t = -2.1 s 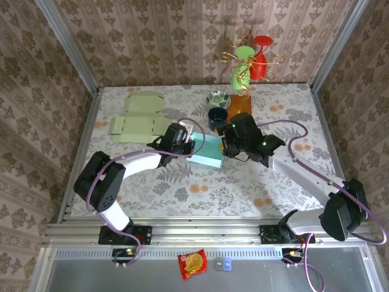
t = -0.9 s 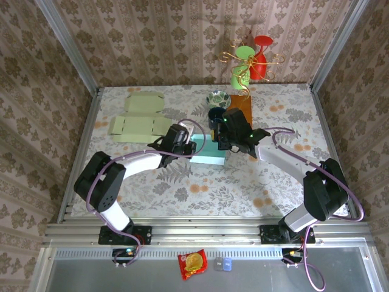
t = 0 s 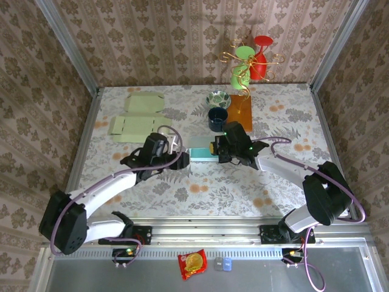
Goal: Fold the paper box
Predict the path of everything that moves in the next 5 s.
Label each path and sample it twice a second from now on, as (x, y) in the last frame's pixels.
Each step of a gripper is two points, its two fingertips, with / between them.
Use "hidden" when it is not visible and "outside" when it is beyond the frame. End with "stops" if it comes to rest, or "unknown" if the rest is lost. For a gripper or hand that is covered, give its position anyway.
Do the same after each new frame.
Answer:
light blue paper box: (206, 149) (207, 149) (208, 150) (210, 151) (210, 153) (210, 155) (211, 157) (213, 160) (213, 161) (211, 161) (208, 159)
robot's left gripper: (180, 157)/(188, 158) (180, 144)/(187, 141) (187, 147)/(194, 145) (189, 149)/(196, 147) (189, 151)/(195, 149) (190, 153)/(195, 151) (193, 154)/(198, 153) (196, 158)/(200, 158) (196, 158)/(200, 158) (192, 157)/(195, 157) (191, 157)/(194, 156)
robot's right gripper: (211, 147)/(211, 148) (212, 151)/(212, 152) (214, 154)/(215, 160) (227, 142)/(235, 155) (224, 147)/(235, 152) (223, 152)/(229, 154) (225, 157)/(230, 159) (228, 159)/(236, 162) (224, 157)/(235, 162) (220, 155)/(231, 162) (215, 154)/(223, 160)

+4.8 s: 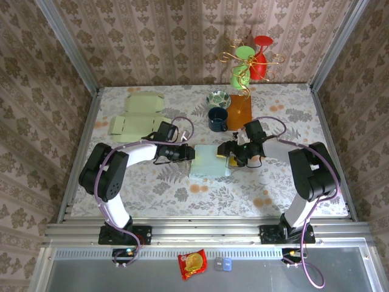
light blue paper box: (210, 161) (205, 158) (204, 156) (204, 152) (212, 152) (215, 161) (216, 164) (218, 165) stops
robot's left gripper: (192, 157)/(195, 157) (190, 155)/(193, 154) (189, 154)/(193, 153) (183, 142)/(191, 143) (188, 148)/(195, 160) (195, 155)/(197, 174) (201, 161)/(202, 179) (206, 159)/(206, 171) (209, 160)/(210, 169) (209, 160)/(211, 169) (210, 162)/(213, 171)
robot's right gripper: (217, 155)/(226, 162) (215, 153)/(221, 159) (215, 151)/(220, 157) (215, 148)/(219, 155) (225, 150)/(227, 158) (228, 159)/(230, 167) (227, 163)/(229, 171) (230, 158)/(233, 171) (232, 154)/(234, 168) (253, 141)/(254, 156) (234, 162)/(239, 174)

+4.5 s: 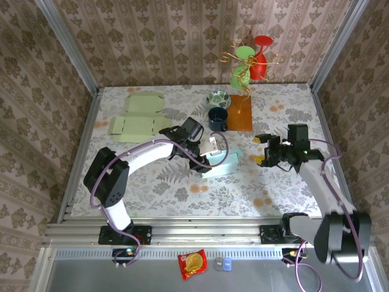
light blue paper box: (221, 163) (220, 164) (219, 165) (219, 165) (216, 167) (211, 167) stops
robot's left gripper: (209, 160)/(211, 169) (210, 162)/(213, 171) (210, 164)/(213, 174) (211, 165)/(213, 174) (206, 166)/(207, 173) (201, 165)/(202, 172) (201, 165)/(202, 173) (201, 165)/(202, 173) (202, 164)/(204, 171) (202, 160)/(205, 169) (197, 158)/(202, 168)
robot's right gripper: (253, 141)/(254, 156) (234, 161)/(239, 173) (232, 161)/(235, 168) (233, 162)/(235, 167) (246, 144)/(252, 148) (232, 156)/(239, 155) (229, 158)/(235, 156) (229, 156)/(232, 155) stops

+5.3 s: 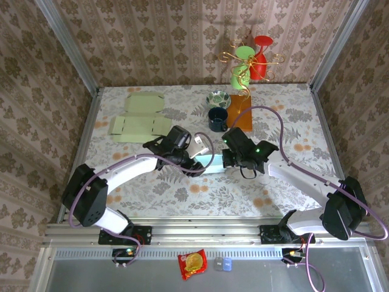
robot's left gripper: (195, 156)/(203, 169) (188, 144)/(201, 161) (177, 134)/(190, 143) (175, 146)/(182, 150) (180, 155)/(186, 159) (183, 156)/(186, 158) (184, 155)/(186, 156) (185, 155)/(185, 155) stops

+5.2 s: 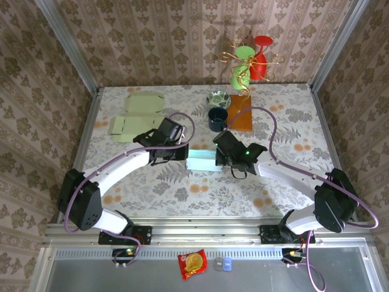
robot's left gripper: (186, 154)/(186, 154) (185, 155)/(185, 155) (185, 156)/(185, 156) (185, 156)/(185, 156) (185, 156)/(186, 156) (184, 158)/(187, 158) (178, 154)/(186, 153) (180, 154)/(188, 151) (182, 159)/(187, 157) stops
robot's right gripper: (223, 155)/(223, 155) (219, 160)/(227, 160) (228, 153)/(237, 166) (223, 146)/(225, 161) (220, 150)/(222, 163) (221, 154)/(222, 162) (220, 155)/(222, 163) stops

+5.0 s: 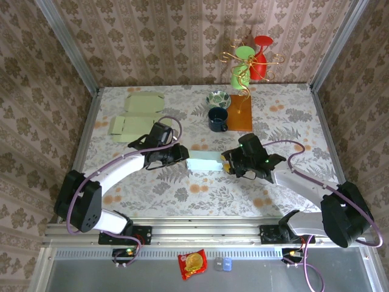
light blue paper box: (205, 161) (207, 161) (208, 161) (215, 165) (217, 169) (219, 169) (238, 161) (251, 155) stops
robot's left gripper: (184, 158)/(188, 157) (186, 158)/(190, 157) (190, 162)/(194, 161) (188, 166)/(196, 163) (193, 170)/(199, 164) (202, 176)/(206, 171) (219, 165)/(221, 162) (234, 157)/(236, 155) (228, 159)/(236, 155) (195, 135)/(204, 133) (130, 133)/(137, 127)
robot's right gripper: (222, 158)/(224, 165) (218, 150)/(219, 167) (218, 151)/(219, 163) (222, 156)/(228, 170) (229, 160)/(238, 174) (230, 156)/(241, 165) (240, 150)/(252, 158) (267, 151)/(281, 157) (268, 152)/(282, 159) (259, 155)/(272, 162) (244, 147)/(255, 154)

